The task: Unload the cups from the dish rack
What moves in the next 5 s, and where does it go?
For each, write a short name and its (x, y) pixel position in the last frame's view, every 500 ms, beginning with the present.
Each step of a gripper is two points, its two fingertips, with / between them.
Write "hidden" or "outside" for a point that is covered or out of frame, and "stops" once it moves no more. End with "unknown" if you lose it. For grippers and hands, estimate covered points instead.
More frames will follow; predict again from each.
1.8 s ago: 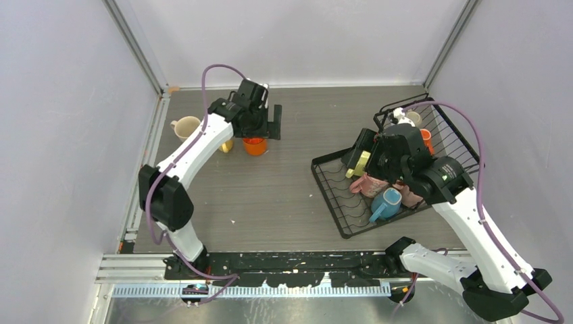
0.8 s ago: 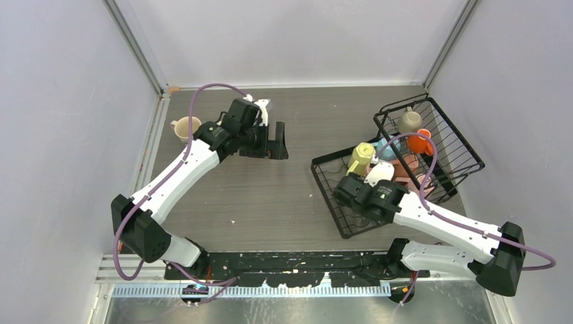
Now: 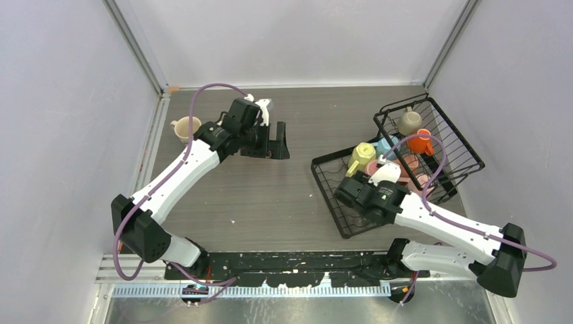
blue mug with white interior: hidden hidden hidden (387, 204) (387, 204) hidden hidden hidden hidden (365, 213) (361, 213)
robot's left gripper: (264, 154)/(289, 156) (264, 155)/(288, 157) (263, 157)/(288, 159) (263, 158)/(288, 160) (263, 158)/(288, 160) (263, 158)/(288, 160) (263, 159)/(288, 161) (264, 159)/(288, 161) (269, 165)/(292, 165) (279, 176)/(299, 168) (289, 180)/(302, 164)
robot's right gripper: (353, 194)/(376, 205) (361, 201)/(382, 212) (363, 206)/(380, 216) (365, 206)/(380, 215) (369, 206)/(379, 213) (369, 208)/(374, 211) (365, 207)/(370, 210) (363, 207)/(367, 210) (361, 206)/(365, 210) (356, 206)/(360, 210) (350, 204)/(353, 208)

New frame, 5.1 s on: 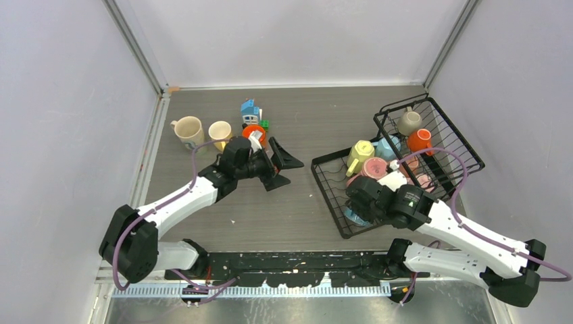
blue mug with white interior: (360, 213) (347, 201) (337, 183) (331, 176) (325, 170) (320, 166) (315, 163) (311, 157) (298, 146) (273, 134) (256, 129)
robot's left gripper: (290, 181)/(302, 165) (290, 176)/(305, 167) (287, 170)/(302, 169) (291, 165)/(307, 175) (300, 164)/(314, 179) (301, 155)/(315, 166) (305, 152)/(308, 154) (303, 156)/(305, 157) (287, 146)/(288, 146) (261, 138)/(263, 138) (244, 137)/(246, 136)
robot's right gripper: (348, 203)/(352, 206) (336, 191)/(340, 194) (327, 172)/(330, 175) (322, 165)/(325, 168) (317, 156)/(319, 160) (313, 151)/(314, 155) (307, 140)/(308, 145) (305, 127)/(313, 152) (308, 128)/(322, 152) (318, 128)/(337, 147) (318, 138)/(340, 155)

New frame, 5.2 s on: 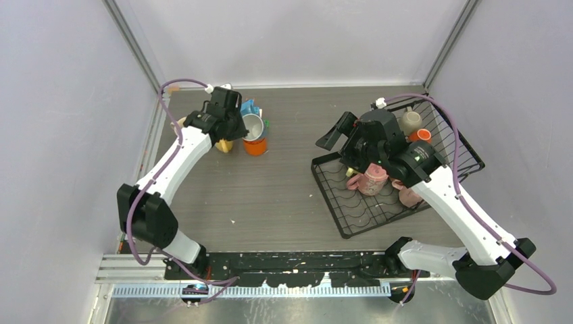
robot's left gripper: (243, 134)/(245, 133) (241, 136)/(242, 135) (241, 137)/(243, 137) (242, 137)/(244, 137) (242, 136)/(249, 133) (239, 133)/(254, 128) (233, 125)/(256, 117) (253, 135)/(277, 134) (304, 152)/(324, 162) (339, 165)/(348, 180) (354, 174)/(357, 185)
robot's right gripper: (319, 143)/(341, 159) (320, 146)/(342, 162) (320, 149)/(343, 164) (320, 150)/(342, 165) (320, 150)/(342, 165) (320, 150)/(343, 165) (327, 154)/(351, 169) (339, 150)/(364, 166) (350, 128)/(374, 145) (361, 127)/(384, 144) (363, 129)/(386, 146)

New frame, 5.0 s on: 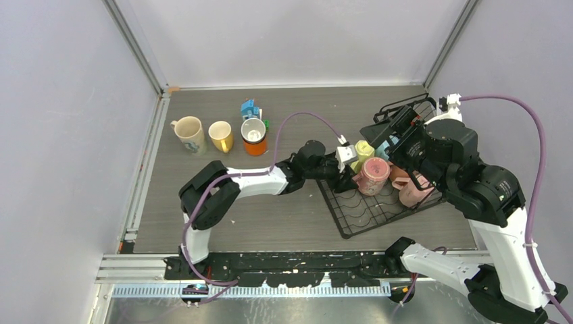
pink patterned mug: (372, 178) (372, 178) (373, 177) (374, 176) (374, 177) (372, 179) (366, 181) (359, 174) (335, 147) (309, 123) (298, 104)
robot's left gripper: (354, 174)/(358, 186) (359, 174)/(362, 183) (357, 179)/(360, 187) (358, 181)/(361, 188) (358, 184)/(360, 188) (358, 186)/(359, 189) (347, 192)/(349, 195) (345, 183)/(347, 186) (323, 160)/(326, 163) (296, 142)/(299, 144) (290, 122)/(294, 124)
robot's right gripper: (363, 129)/(386, 147) (362, 133)/(386, 150) (362, 136)/(386, 153) (361, 138)/(385, 154) (361, 139)/(385, 155) (359, 140)/(384, 156) (357, 140)/(382, 156) (356, 137)/(380, 153) (351, 128)/(375, 141) (327, 108)/(344, 121) (316, 104)/(325, 118)

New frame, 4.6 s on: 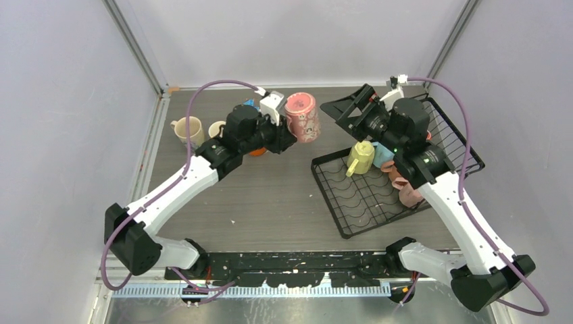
pink patterned mug: (303, 117) (296, 99) (298, 94) (300, 91) (301, 89) (297, 96) (297, 109) (300, 123) (296, 132) (287, 138) (284, 139)
robot's left gripper: (293, 136)/(296, 138) (290, 120)/(293, 121) (293, 117)/(296, 117) (298, 110)/(301, 110) (302, 114)/(304, 113) (300, 119)/(304, 115) (278, 132)/(290, 129) (247, 148)/(267, 149) (224, 152)/(247, 158) (214, 156)/(239, 163) (213, 156)/(238, 163)
robot's right gripper: (323, 106)/(337, 120) (316, 103)/(323, 117) (314, 94)/(317, 107) (308, 90)/(306, 99) (306, 94)/(306, 97) (299, 97)/(299, 98) (297, 106)/(299, 107) (294, 117)/(297, 118) (287, 126)/(289, 126) (277, 136)/(280, 136) (274, 135)/(280, 135)

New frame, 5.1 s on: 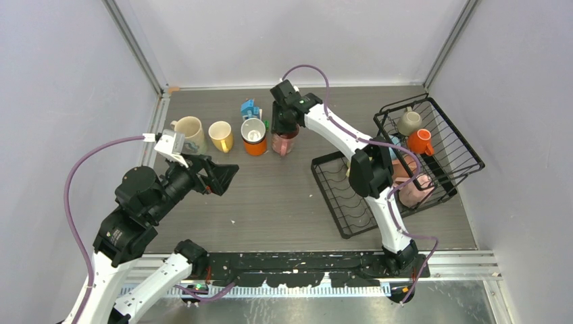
robot's left gripper: (213, 156)/(238, 163) (214, 156)/(239, 163) (218, 156)/(243, 160) (233, 155)/(257, 159) (263, 153)/(286, 158) (310, 152)/(333, 160) (334, 157)/(355, 167) (343, 164)/(356, 171) (347, 171)/(355, 176) (350, 171)/(353, 173) (339, 176)/(341, 178)
robot's right gripper: (273, 132)/(280, 133) (273, 129)/(283, 130) (275, 122)/(291, 123) (286, 113)/(315, 116) (307, 109)/(336, 114) (353, 107)/(378, 114) (372, 112)/(394, 118) (372, 113)/(395, 120) (372, 113)/(395, 120) (372, 114)/(395, 121) (366, 115)/(389, 122)

